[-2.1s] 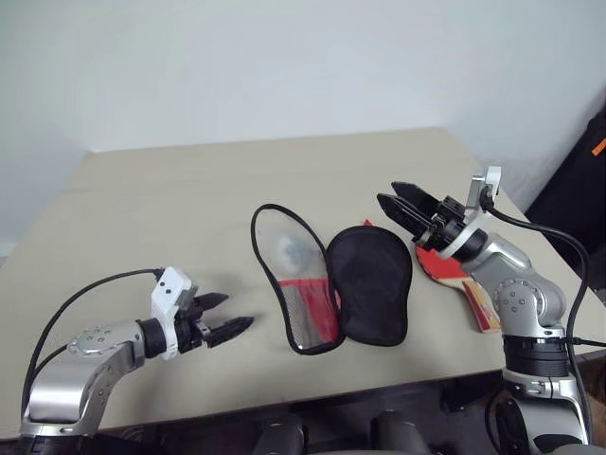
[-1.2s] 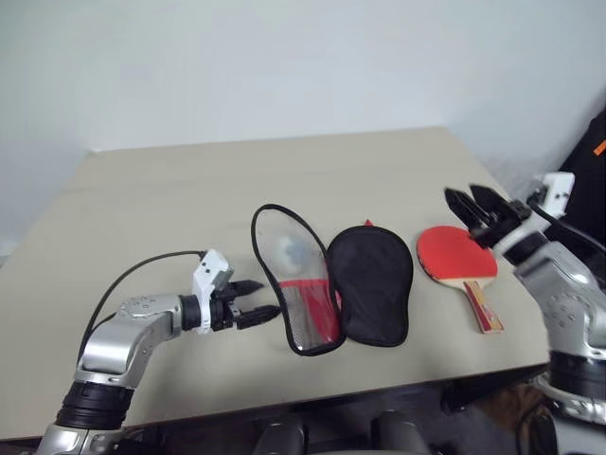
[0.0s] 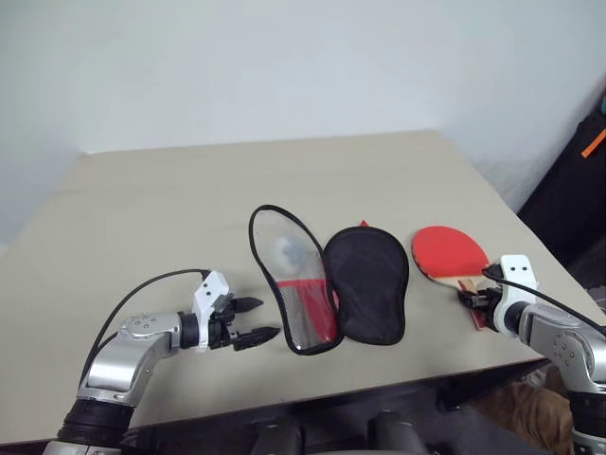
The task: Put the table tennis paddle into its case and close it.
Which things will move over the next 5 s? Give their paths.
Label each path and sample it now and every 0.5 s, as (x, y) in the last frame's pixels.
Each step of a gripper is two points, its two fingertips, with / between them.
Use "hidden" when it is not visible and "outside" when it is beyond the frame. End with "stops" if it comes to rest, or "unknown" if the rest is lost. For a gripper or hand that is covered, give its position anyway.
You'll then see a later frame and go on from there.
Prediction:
red table tennis paddle: (455, 267) (456, 250) (368, 264) (369, 265) (369, 264) (368, 266) (365, 272) (363, 271) stops
red and black paddle case: (330, 282) (329, 282) (329, 282) (329, 282) (329, 282) (329, 283) (329, 283) (359, 272) (358, 282) stops
left gripper: (264, 302)/(281, 329) (262, 303)/(278, 331) (262, 301)/(277, 330) (261, 301)/(276, 330) (262, 300)/(276, 329) (263, 299)/(277, 329) (265, 298)/(280, 326) (336, 263)/(351, 293) (347, 279)/(360, 297) (341, 303)/(348, 305) (354, 307)/(362, 306)
right gripper: (457, 294)/(475, 291) (456, 280)/(472, 279) (380, 292)/(394, 289) (377, 293)/(391, 290) (374, 291)/(389, 288) (380, 282)/(399, 280) (398, 261)/(427, 264) (432, 216)/(461, 228) (444, 205)/(474, 220) (444, 210)/(473, 226) (448, 212)/(476, 229)

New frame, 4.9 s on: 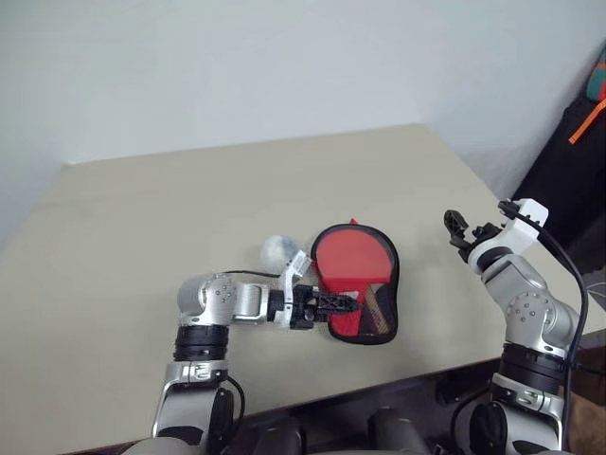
red table tennis paddle: (358, 271) (362, 271) (360, 277) (361, 292) (367, 317) (367, 320) (363, 315) stops
red and black paddle case: (357, 282) (361, 282) (361, 289) (362, 306) (366, 335) (366, 338) (361, 330) stops
blue and white pom-pom zipper pull: (280, 254) (280, 254) (280, 255) (285, 260) (291, 274) (292, 275) (289, 274) stops
left gripper: (354, 305)/(362, 305) (355, 312)/(362, 310) (351, 323)/(358, 323) (348, 343)/(355, 344) (352, 380)/(358, 382) (348, 380)/(354, 383) (343, 368)/(349, 369) (345, 370)/(352, 372) (348, 356)/(355, 356) (338, 334)/(348, 339) (322, 304)/(334, 318)
right gripper: (447, 210)/(475, 227) (452, 217)/(478, 234) (452, 221)/(478, 238) (451, 230)/(477, 246) (452, 244)/(478, 261) (447, 241)/(475, 257) (440, 238)/(467, 253) (438, 237)/(465, 252) (436, 235)/(463, 251) (431, 230)/(460, 243) (426, 221)/(457, 231)

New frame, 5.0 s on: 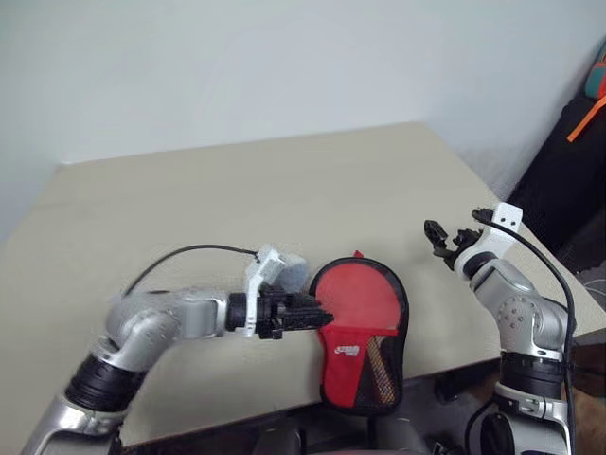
blue and white pom-pom zipper pull: (288, 272) (288, 272) (288, 272) (292, 273) (287, 274) (288, 270) (303, 243) (352, 232) (406, 244) (438, 271) (447, 332)
left gripper: (322, 304)/(334, 318) (329, 300)/(341, 323) (329, 309)/(339, 335) (336, 307)/(347, 333) (342, 312)/(354, 339) (343, 313)/(355, 339) (343, 311)/(354, 337) (343, 307)/(354, 332) (347, 304)/(357, 330) (353, 302)/(362, 328) (353, 303)/(363, 329)
right gripper: (426, 221)/(457, 231) (413, 209)/(446, 214) (383, 200)/(414, 200) (306, 224)/(330, 218) (289, 267)/(310, 258) (284, 272)/(294, 266) (305, 242)/(313, 238) (355, 232)/(361, 228) (410, 246)/(417, 242) (442, 277)/(449, 271) (454, 338)/(462, 333)

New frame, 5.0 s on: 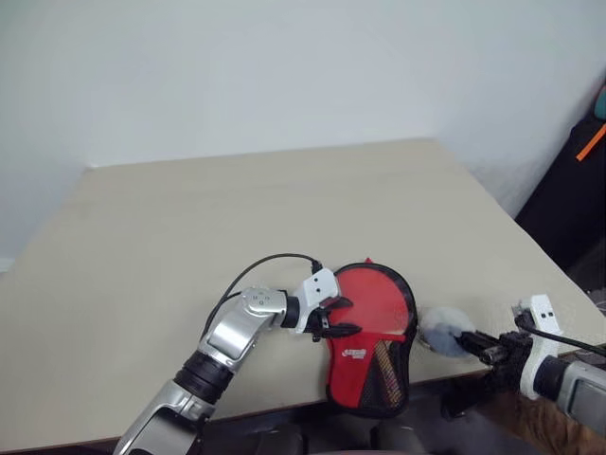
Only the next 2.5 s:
blue and white pom-pom zipper pull: (447, 332) (442, 376) (429, 422) (437, 335) (431, 332) (439, 342)
right gripper: (454, 338)/(462, 333) (458, 391)/(469, 378) (447, 439)/(457, 428) (447, 345)/(454, 337) (429, 335)/(452, 329) (442, 291)/(471, 294)

